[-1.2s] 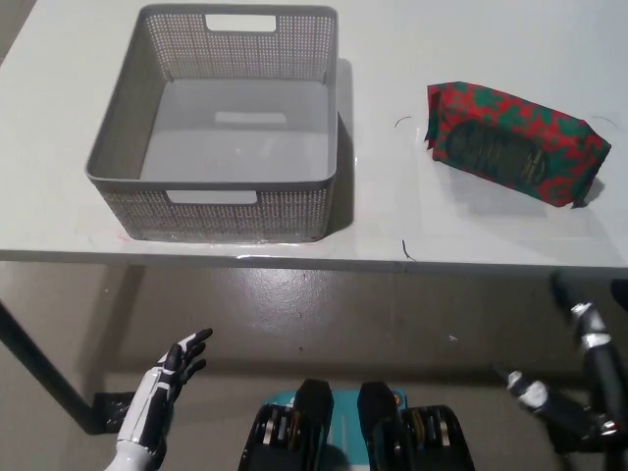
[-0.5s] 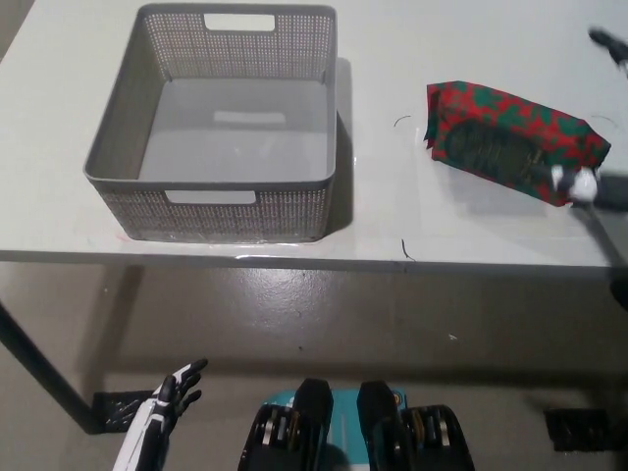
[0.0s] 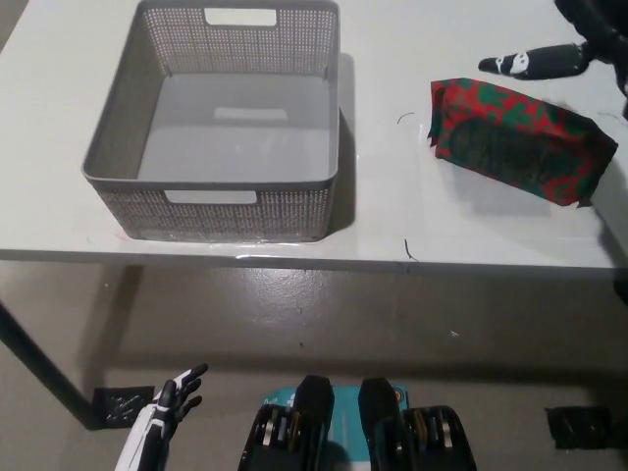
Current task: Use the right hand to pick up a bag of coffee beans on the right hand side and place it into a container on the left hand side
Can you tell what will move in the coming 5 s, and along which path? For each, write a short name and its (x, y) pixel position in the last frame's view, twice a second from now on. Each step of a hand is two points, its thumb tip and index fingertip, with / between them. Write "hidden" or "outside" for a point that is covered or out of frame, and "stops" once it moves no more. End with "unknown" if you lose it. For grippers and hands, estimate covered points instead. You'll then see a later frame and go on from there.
red and green coffee bag: (519, 142) (519, 142) (519, 142) (519, 142) (519, 142) (519, 142) (519, 142) (519, 143) (519, 144) (521, 140) (532, 110)
left hand: (171, 382)/(207, 366) (171, 389)/(207, 372) (174, 389)/(210, 371) (176, 387)/(212, 368) (180, 388)/(216, 370) (181, 389)/(216, 371) (185, 385)/(220, 370) (186, 382)/(221, 367) (186, 376)/(222, 360) (187, 367)/(223, 350) (187, 362)/(223, 346)
right hand: (479, 66)/(530, 0) (496, 100)/(522, 20) (498, 106)/(525, 27) (493, 99)/(527, 27) (479, 47)/(525, 0) (478, 63)/(518, 0) (477, 111)/(512, 48) (477, 145)/(510, 84) (480, 167)/(510, 111) (489, 160)/(512, 101) (503, 129)/(527, 60)

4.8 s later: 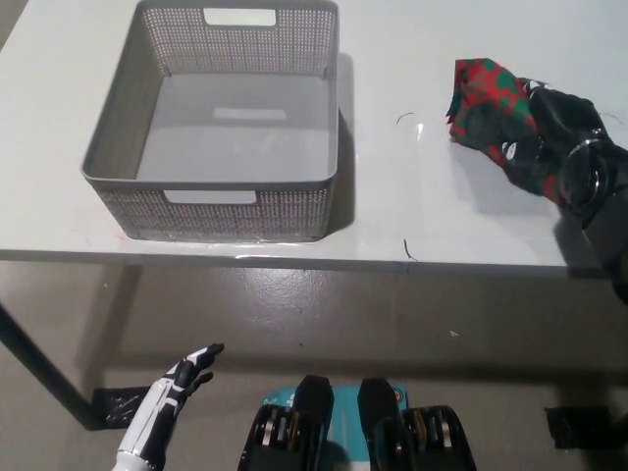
red and green coffee bag: (525, 134) (542, 74) hidden (329, 0) (276, 11) (262, 86) (254, 124) stops
left hand: (187, 362)/(223, 345) (187, 363)/(223, 347) (187, 375)/(221, 361) (190, 384)/(224, 370) (194, 388)/(229, 374) (202, 385)/(238, 372) (214, 385)/(249, 372) (221, 387)/(253, 373) (220, 390)/(252, 378) (213, 391)/(245, 380) (185, 380)/(221, 367)
right hand: (495, 153)/(515, 85) (516, 92)/(545, 22) outside outside (222, 0)/(265, 0) (237, 38)/(279, 0) (273, 69)/(311, 0) (322, 30)/(369, 0) (374, 156)/(415, 78) (419, 355)/(457, 256) (460, 405)/(499, 323)

